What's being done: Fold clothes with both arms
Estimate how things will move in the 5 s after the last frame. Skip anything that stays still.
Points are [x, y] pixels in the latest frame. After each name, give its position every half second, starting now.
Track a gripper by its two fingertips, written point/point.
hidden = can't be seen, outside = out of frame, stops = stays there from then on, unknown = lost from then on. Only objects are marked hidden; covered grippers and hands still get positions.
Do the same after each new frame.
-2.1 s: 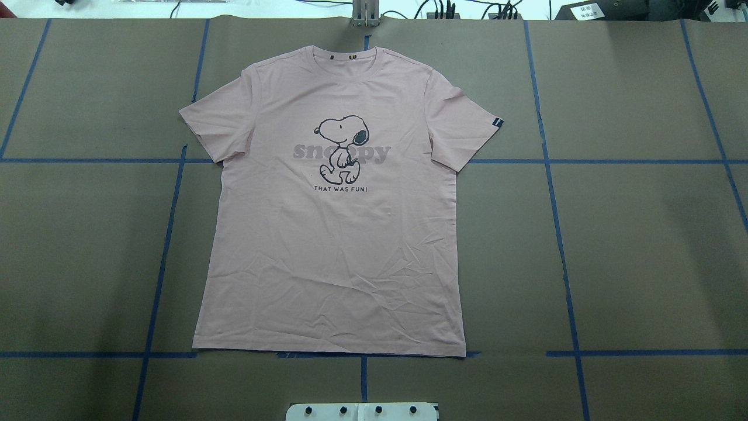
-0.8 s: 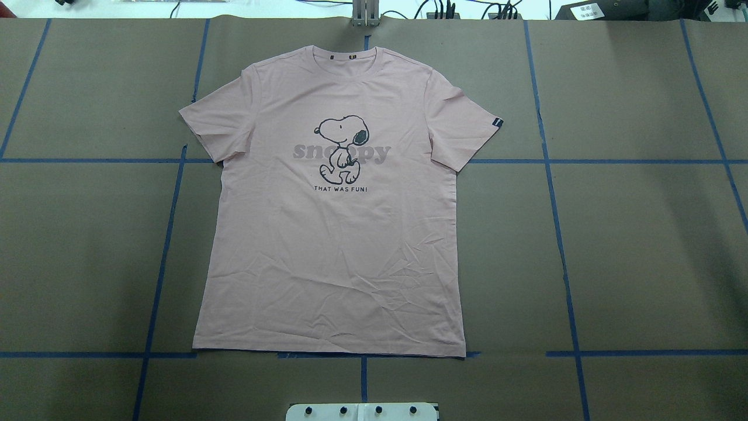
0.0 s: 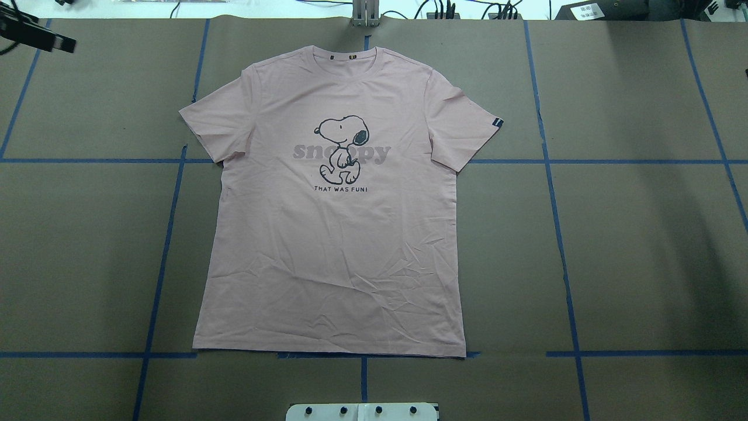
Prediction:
robot's left gripper: [38, 24]/[72, 44] [113, 59]/[145, 67] [130, 70]/[160, 75] stops
robot's right gripper: [747, 76]/outside [636, 70]/[678, 75] [533, 89]/[569, 97] [497, 100]/[527, 108] [485, 108]/[512, 114] [485, 114]/[509, 118] [488, 118]/[506, 121] [493, 121]/[494, 121] [464, 110]/[465, 110] [419, 108]/[420, 108] [412, 105]/[414, 106]

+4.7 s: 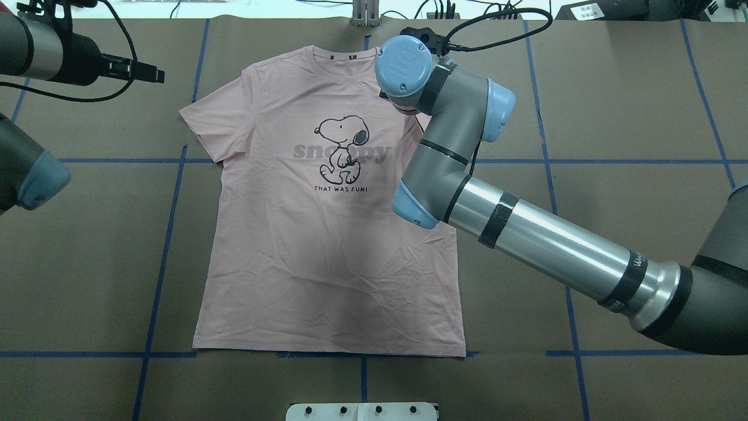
robot's left gripper: [130, 71]/[163, 77] [129, 72]/[163, 78] [133, 79]/[168, 86] [142, 85]/[173, 89] [163, 99]/[187, 100] [172, 107]/[193, 108] [176, 112]/[195, 113] [184, 112]/[190, 113] [197, 104]/[197, 105] [237, 100]/[238, 100] [277, 111]/[277, 111]
robot's right gripper: [415, 107]/[415, 107] [410, 101]/[416, 104] [411, 80]/[444, 89] [476, 80]/[517, 85] [519, 82]/[558, 85] [525, 82]/[564, 85] stops

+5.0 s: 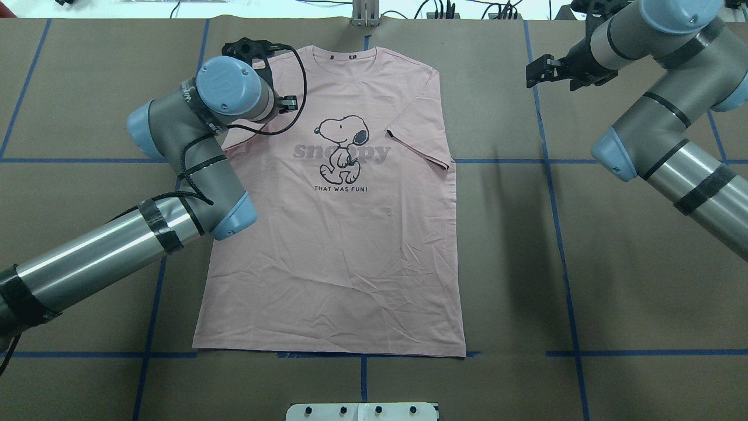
robot's left gripper: [275, 111]/[275, 111] [286, 109]/[286, 109] [276, 115]/[304, 118] [255, 136]/[296, 146] [244, 204]/[286, 211] [222, 287]/[256, 282] [196, 325]/[225, 321] [184, 338]/[213, 334] [190, 341]/[212, 338] stops
robot's right gripper: [528, 84]/[568, 87] [526, 85]/[566, 88] [509, 94]/[551, 99] [454, 164]/[498, 179] [433, 273]/[473, 291] [433, 318]/[469, 335] [431, 326]/[468, 342] stops

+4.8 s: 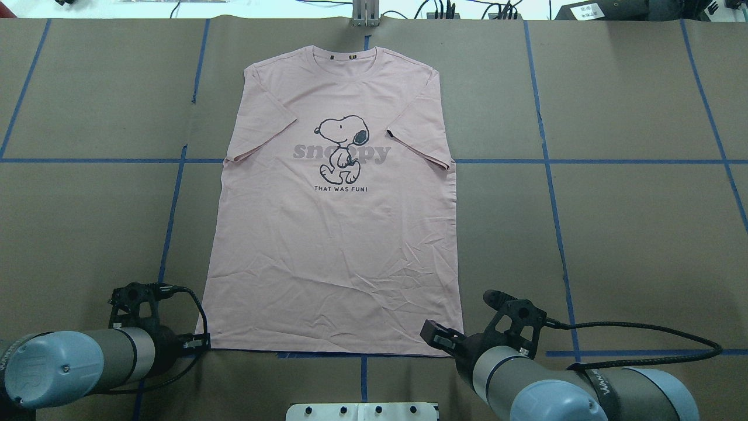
pink Snoopy T-shirt: [335, 207] [335, 207] [335, 207] [335, 207] [335, 207] [335, 207] [335, 207] [338, 210] [344, 216] [349, 222] [351, 217]
robot's left gripper: [193, 341]/[210, 339] [196, 341]/[208, 339] [203, 340]/[205, 340] [204, 340]/[205, 340] [205, 340]/[206, 340] [204, 341]/[205, 340] [204, 340]/[206, 340] [205, 340]/[206, 340] [211, 342]/[212, 342] [222, 336]/[223, 336] [212, 310]/[213, 310]
robot's right gripper: [431, 326]/[468, 342] [431, 326]/[468, 342] [431, 327]/[468, 342] [429, 334]/[459, 346] [435, 336]/[462, 347] [441, 337]/[469, 347] [444, 339]/[469, 348] [453, 343]/[456, 344] [458, 337]/[458, 337] [487, 338]/[487, 338] [523, 349]/[524, 349]

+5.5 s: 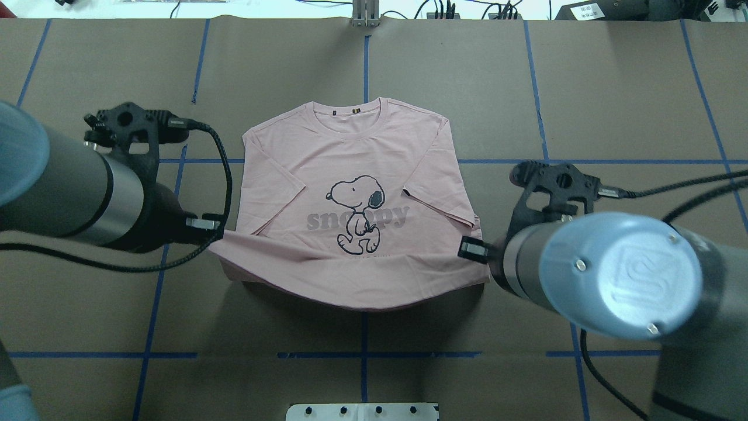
pink Snoopy T-shirt: [353, 210] [349, 193] [348, 185] [348, 181] [349, 181] [349, 181] [349, 181] [349, 181] [349, 181] [338, 175] [318, 164]
robot's left gripper: [206, 240]/[208, 240] [205, 160]/[207, 160] [220, 116]/[221, 116] [228, 112]/[229, 112] [220, 111]/[241, 114] [193, 151]/[237, 159] [222, 223]/[254, 224] [231, 236]/[252, 237] [240, 240]/[245, 241] [228, 223]/[229, 223] [185, 131]/[186, 131]
robot's right gripper: [495, 261]/[495, 261] [482, 170]/[482, 170] [466, 123]/[466, 123] [456, 111]/[456, 111] [433, 102]/[460, 109] [446, 109]/[488, 116] [454, 113]/[496, 119] [455, 112]/[498, 118] [456, 112]/[498, 119] [458, 114]/[501, 120] [462, 115]/[504, 122]

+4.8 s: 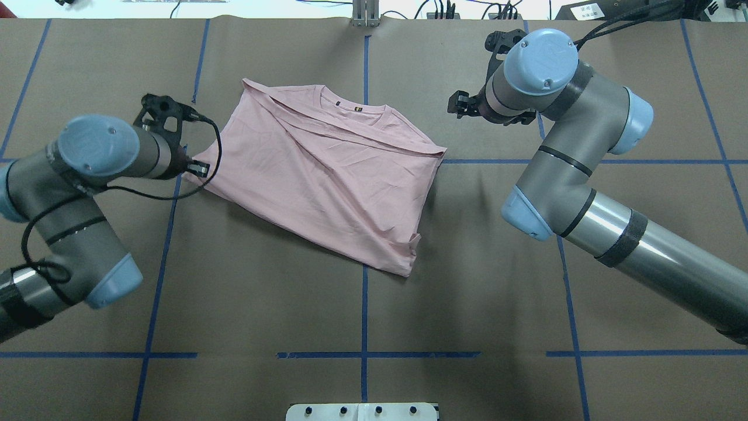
pink Snoopy T-shirt: [324, 168] [310, 157] [296, 145] [284, 136] [284, 136] [284, 136] [284, 136] [285, 137] [291, 142] [311, 159] [340, 199]
robot's left gripper: [195, 166]/[195, 167] [191, 89]/[192, 89] [176, 64]/[182, 67] [156, 58]/[189, 75] [151, 60]/[187, 79] [150, 61]/[186, 80] [150, 61]/[186, 80] [149, 62]/[185, 81] [149, 62]/[185, 80] [152, 59]/[188, 78] [157, 60]/[193, 78]
robot's right gripper: [460, 114]/[503, 121] [464, 116]/[506, 123] [463, 117]/[505, 125] [415, 121]/[451, 137] [369, 146]/[401, 163] [359, 167]/[389, 182] [362, 176]/[384, 187] [369, 182]/[381, 188] [376, 182]/[378, 183] [403, 194]/[405, 195] [407, 256]/[409, 257]

